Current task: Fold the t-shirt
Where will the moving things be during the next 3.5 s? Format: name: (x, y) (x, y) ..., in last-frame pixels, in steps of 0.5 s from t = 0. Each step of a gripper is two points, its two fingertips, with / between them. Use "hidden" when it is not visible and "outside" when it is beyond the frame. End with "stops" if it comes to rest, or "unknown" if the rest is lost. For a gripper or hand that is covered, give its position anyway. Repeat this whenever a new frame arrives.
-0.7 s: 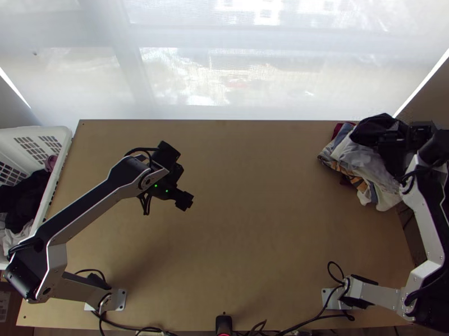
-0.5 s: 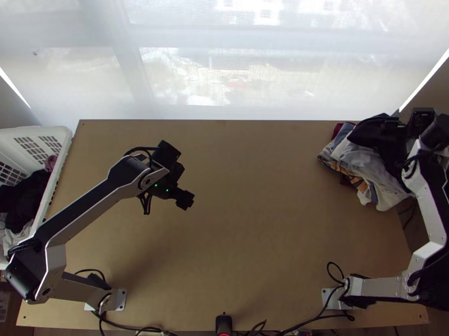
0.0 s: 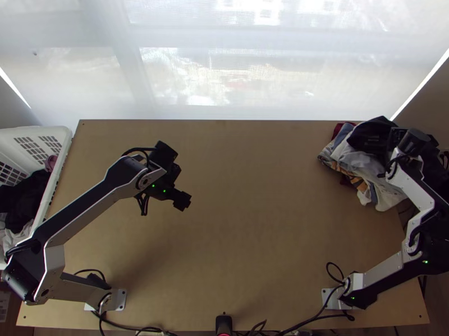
robot's left gripper: (166, 194)/(186, 205) (165, 197)/(185, 208) (163, 191)/(184, 202) (125, 160)/(153, 169) (88, 175)/(118, 180) (77, 203)/(107, 203) (67, 214)/(96, 207) (71, 218)/(99, 211)
robot's right gripper: (374, 137)/(401, 138) (367, 157)/(393, 159) (380, 134)/(408, 137) (354, 113)/(389, 109) (315, 173)/(346, 164) (307, 196)/(335, 189) (310, 207)/(336, 200) (308, 213)/(333, 207)

